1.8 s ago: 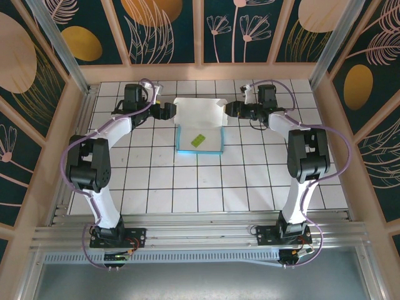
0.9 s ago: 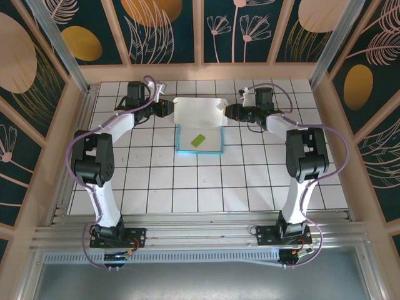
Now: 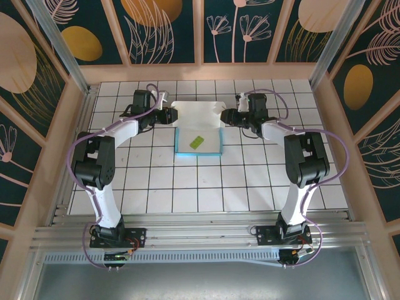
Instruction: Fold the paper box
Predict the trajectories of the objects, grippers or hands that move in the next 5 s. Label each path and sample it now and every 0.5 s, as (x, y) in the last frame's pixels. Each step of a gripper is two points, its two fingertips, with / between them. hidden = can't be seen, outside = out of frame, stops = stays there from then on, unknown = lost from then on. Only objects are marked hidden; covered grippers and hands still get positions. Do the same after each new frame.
blue paper box: (199, 127) (198, 128) (199, 130) (200, 134) (201, 137) stops
green toy brick: (197, 142) (197, 143) (198, 144) (199, 147) (200, 150) stops
robot's left gripper: (173, 114)/(178, 114) (174, 117)/(178, 117) (175, 120)/(178, 119) (174, 126)/(178, 125) (176, 132)/(180, 132) (168, 124)/(178, 124) (163, 118)/(173, 117) (170, 119)/(178, 118) (171, 122)/(176, 121) (171, 122)/(175, 121) (173, 126)/(176, 125)
robot's right gripper: (220, 116)/(225, 117) (219, 116)/(223, 117) (219, 119)/(222, 120) (218, 123)/(222, 124) (218, 137)/(221, 138) (222, 126)/(237, 126) (219, 119)/(230, 117) (221, 117)/(226, 116) (221, 117)/(225, 117) (222, 117)/(224, 117) (220, 120)/(223, 120)

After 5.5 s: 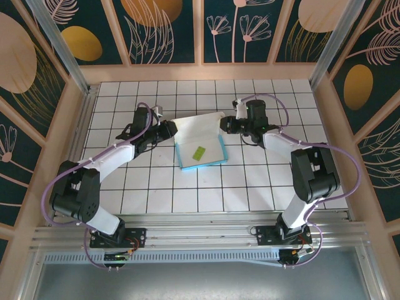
blue paper box: (200, 141) (200, 141) (199, 145) (197, 149) (196, 148) (196, 143) stops
green toy brick: (199, 153) (198, 150) (197, 151) (195, 152) (195, 152) (195, 153) (196, 153) (196, 153) (195, 153) (193, 151) (192, 145)
robot's left gripper: (173, 129)/(176, 128) (175, 133)/(178, 132) (176, 141)/(179, 140) (178, 148)/(181, 147) (174, 148)/(178, 147) (162, 146)/(168, 144) (154, 139)/(165, 137) (160, 133)/(171, 132) (166, 131)/(173, 130) (169, 130)/(174, 129) (169, 135)/(174, 135)
robot's right gripper: (220, 123)/(222, 123) (221, 128)/(224, 128) (221, 137)/(224, 136) (220, 141)/(223, 141) (220, 140)/(223, 140) (218, 138)/(227, 139) (214, 127)/(226, 124) (214, 128)/(223, 126) (212, 126)/(219, 124) (211, 126)/(217, 125) (210, 132)/(216, 132)

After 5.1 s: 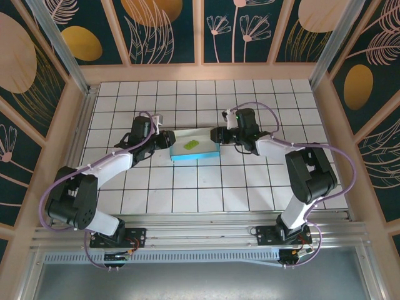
blue paper box: (194, 144) (194, 148) (194, 153) stops
robot's left gripper: (169, 137)/(174, 136) (171, 148)/(176, 147) (172, 153)/(176, 153) (166, 144)/(171, 143) (147, 126)/(154, 121) (151, 140)/(161, 130) (159, 143)/(167, 133) (162, 144)/(167, 137) (166, 143)/(169, 139) (170, 144)/(172, 141) (170, 148)/(173, 145)
robot's right gripper: (210, 134)/(216, 134) (210, 143)/(216, 143) (211, 150)/(219, 149) (217, 136)/(227, 134) (217, 106)/(228, 111) (215, 116)/(226, 122) (212, 121)/(221, 127) (211, 128)/(220, 133) (212, 133)/(218, 137) (211, 135)/(217, 138) (211, 138)/(218, 142)

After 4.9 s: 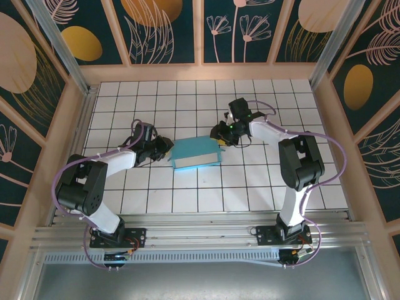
robot's left gripper: (170, 148)/(173, 145) (166, 147)/(170, 143) (170, 149)/(174, 145) (170, 151)/(173, 149) (167, 151)/(171, 148) (165, 150)/(169, 146) (170, 154)/(173, 151) (170, 154)/(173, 151) (165, 150)/(171, 146) (172, 156)/(174, 154) (163, 146)/(173, 141)
robot's right gripper: (211, 138)/(217, 142) (213, 131)/(221, 135) (214, 137)/(221, 140) (215, 146)/(219, 149) (214, 146)/(220, 149) (214, 139)/(220, 142) (211, 146)/(215, 148) (210, 150)/(213, 151) (212, 144)/(221, 148) (213, 151)/(219, 153) (216, 141)/(224, 144)

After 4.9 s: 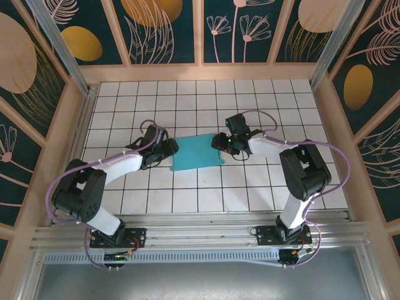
blue paper box: (196, 152) (196, 152) (195, 152) (196, 152) (198, 151) (200, 149) (197, 147) (195, 144) (195, 144) (194, 143) (194, 140)
robot's left gripper: (165, 152)/(174, 147) (162, 147)/(172, 142) (160, 154)/(171, 147) (167, 155)/(177, 147) (177, 151)/(181, 144) (182, 150)/(184, 146) (179, 145)/(182, 140) (178, 144)/(181, 140) (177, 143)/(180, 139) (177, 142)/(180, 138) (177, 140)/(179, 135)
robot's right gripper: (214, 145)/(222, 148) (214, 143)/(220, 145) (213, 146)/(216, 147) (215, 145)/(218, 147) (216, 145)/(218, 146) (219, 142)/(223, 145) (213, 126)/(224, 124) (199, 169)/(206, 148) (197, 165)/(204, 145) (198, 153)/(202, 142) (199, 149)/(201, 143)

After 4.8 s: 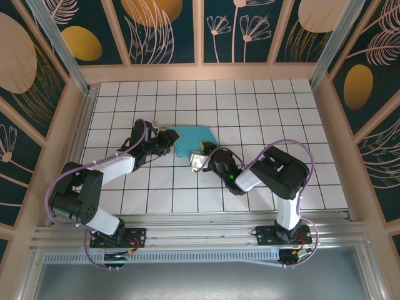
blue paper box: (194, 142) (194, 137) (190, 136) (199, 138) (203, 142) stops
robot's left gripper: (177, 141)/(179, 137) (176, 137)/(180, 130) (146, 115)/(157, 105) (123, 117)/(146, 122) (137, 129)/(157, 143) (138, 130)/(158, 144) (138, 128)/(160, 138) (145, 118)/(162, 117) (163, 128)/(177, 129) (164, 130)/(178, 131) (167, 132)/(179, 133)
robot's right gripper: (199, 151)/(201, 144) (199, 145)/(202, 140) (201, 144)/(202, 138) (203, 141)/(202, 134) (208, 145)/(207, 139) (207, 147)/(207, 136) (200, 139)/(203, 124) (236, 117)/(248, 117) (230, 126)/(238, 127) (225, 130)/(232, 130) (225, 132)/(231, 132)

